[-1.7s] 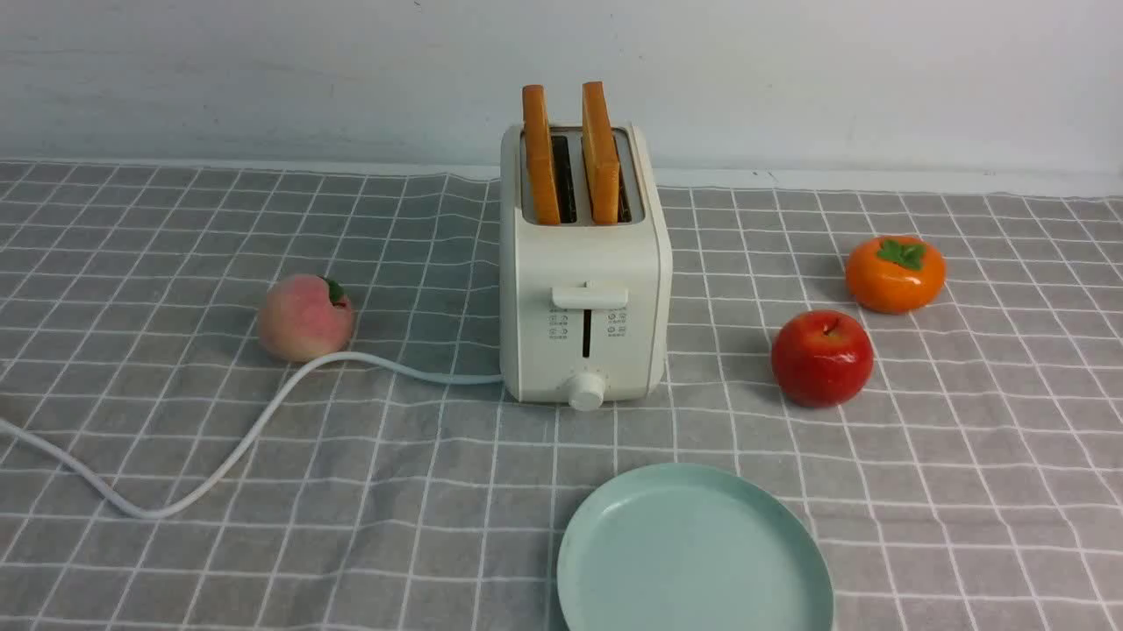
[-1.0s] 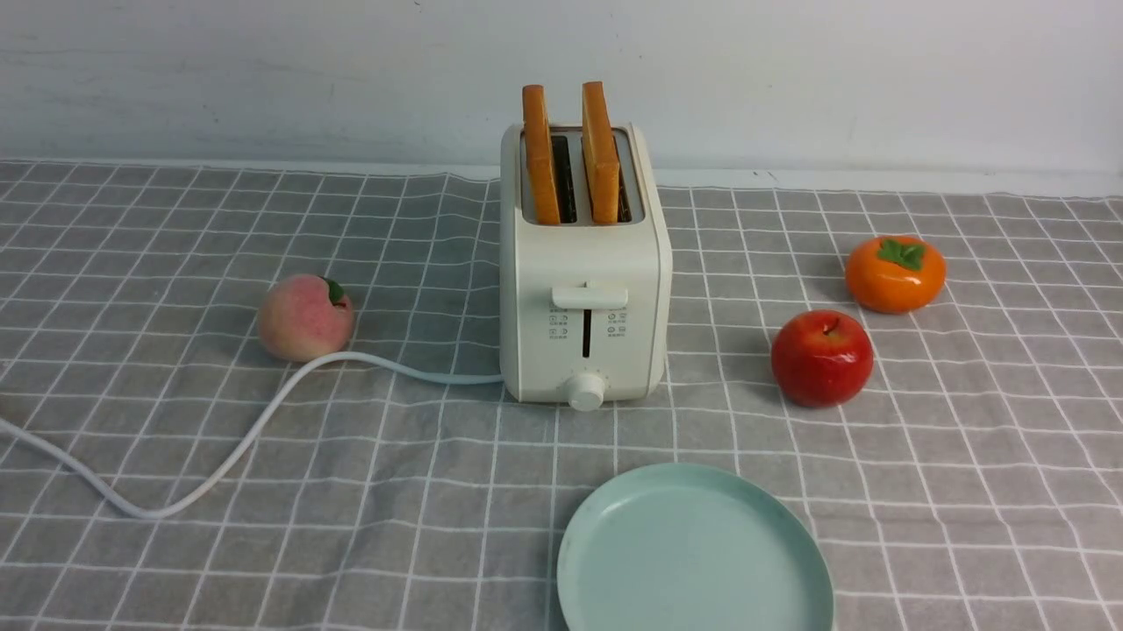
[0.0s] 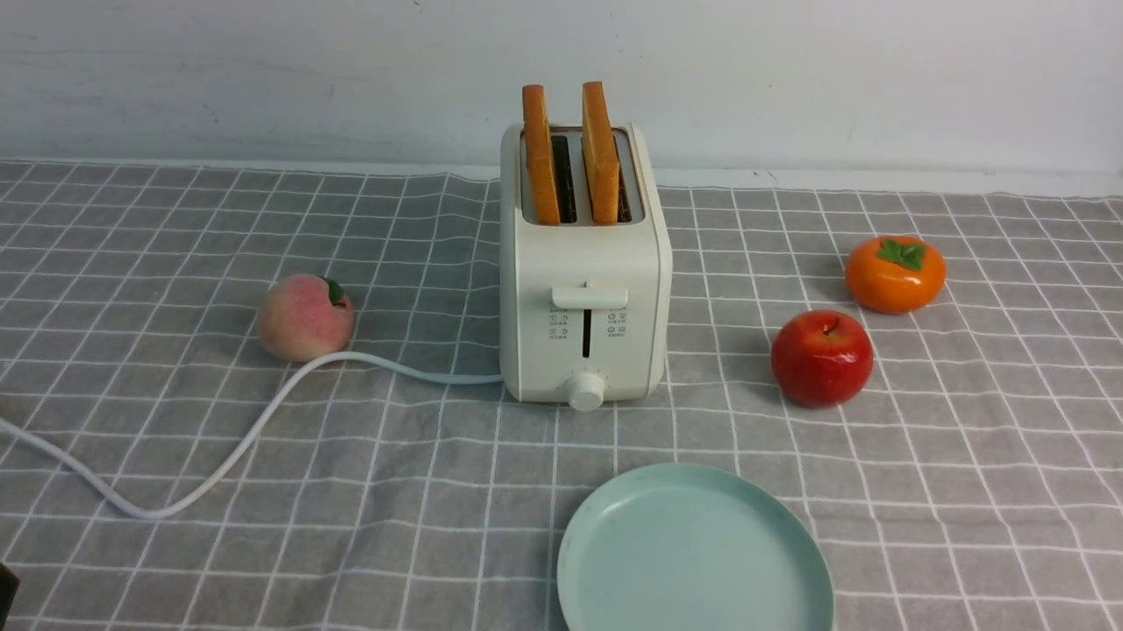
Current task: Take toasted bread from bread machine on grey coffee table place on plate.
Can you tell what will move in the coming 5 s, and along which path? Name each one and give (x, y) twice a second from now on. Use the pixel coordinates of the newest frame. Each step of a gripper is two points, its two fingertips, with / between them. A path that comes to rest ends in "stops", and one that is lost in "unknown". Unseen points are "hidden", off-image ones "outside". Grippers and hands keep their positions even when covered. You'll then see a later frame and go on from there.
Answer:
toast slice: (600, 161) (600, 161) (600, 161) (600, 161) (599, 161) (596, 161) (593, 161) (726, 106) (805, 222) (687, 499) (652, 530)
robot's left gripper: outside outside outside (33, 381)/(76, 356) (168, 432)/(213, 420) (255, 369)/(299, 376) (260, 339)/(304, 348) (260, 346)/(304, 354) (263, 344)/(307, 352) (270, 352)/(314, 358) (268, 366)/(312, 373)
robot's right gripper: outside outside outside (1117, 284)/outside (813, 242)/(852, 241) (602, 159)/(650, 157) (568, 162)/(603, 156) (618, 80)/(624, 79) (902, 138)/(910, 134) (650, 443)/(657, 443) (677, 456)/(687, 463)

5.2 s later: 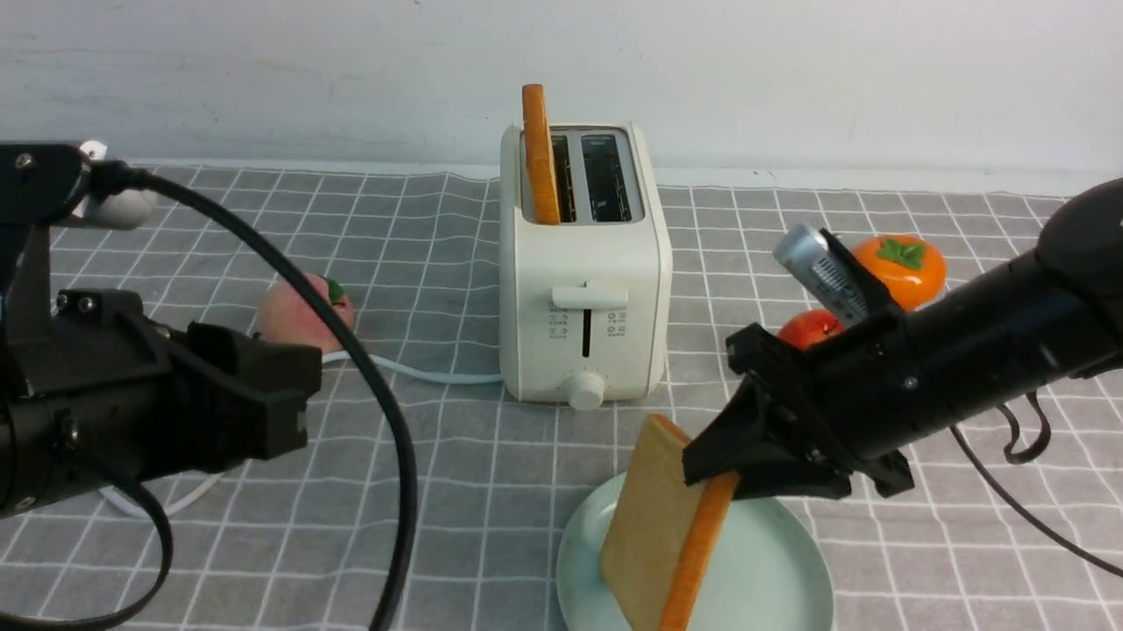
toast slice: (667, 531) (716, 556) (723, 559) (723, 559) (723, 559) (723, 559) (723, 559) (723, 559) (723, 559) (723, 559) (732, 574)
toast slice: (540, 161) (540, 161) (540, 161) (546, 160) (553, 158) (550, 149) (537, 152) (511, 130) (521, 247) (696, 457) (711, 527)
robot's left gripper: (272, 364)/(316, 370) (280, 298)/(325, 303) (391, 192)/(459, 190) (483, 130)/(547, 121) (504, 153)/(561, 141) (505, 145)/(563, 131) (515, 167)/(559, 157) (480, 63)/(492, 62) (449, 121)/(462, 122) (677, 463)/(685, 461) (662, 520)/(670, 516)
robot's right gripper: (684, 468)/(713, 488) (756, 451)/(826, 452) (874, 321)/(954, 291) (898, 331)/(961, 291) (903, 333)/(964, 293) (904, 335)/(965, 295) (905, 336)/(966, 295) (907, 332)/(969, 291) (920, 346)/(981, 302) (937, 382)/(995, 333) (940, 395)/(996, 345)

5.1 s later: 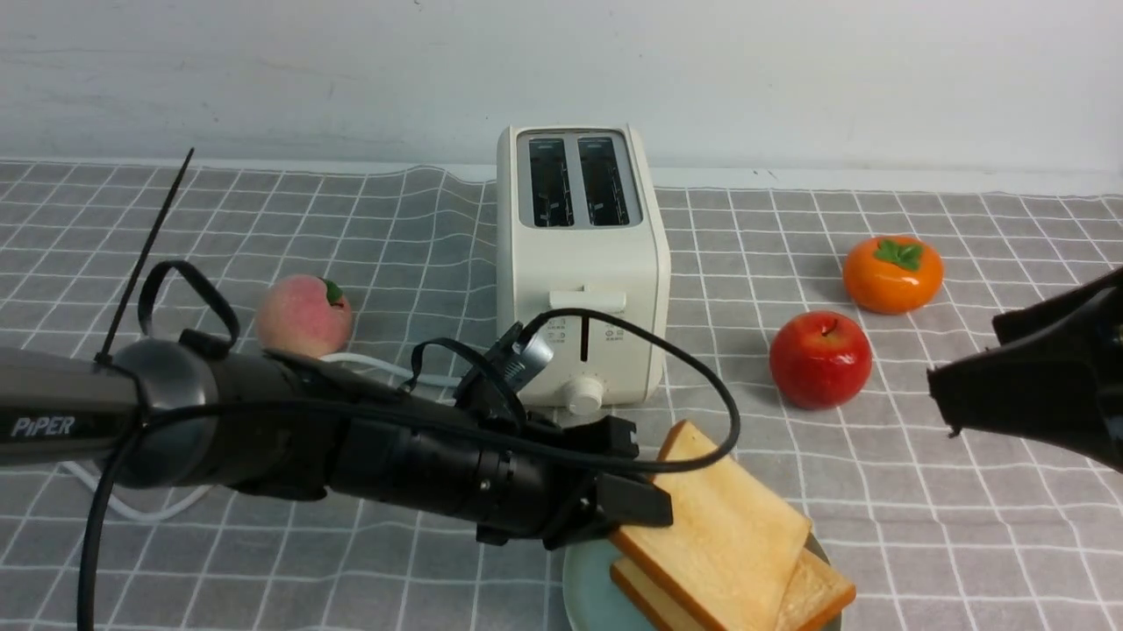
toast slice: (709, 533) (688, 556) stops
robot's left gripper: (659, 523)/(670, 517) (572, 455)/(653, 439) (462, 569)/(508, 576) outside outside outside outside outside stops
robot's right gripper: (940, 397)/(996, 346) (937, 398)/(991, 350) (1058, 389)/(1059, 389) outside outside outside outside outside outside outside outside

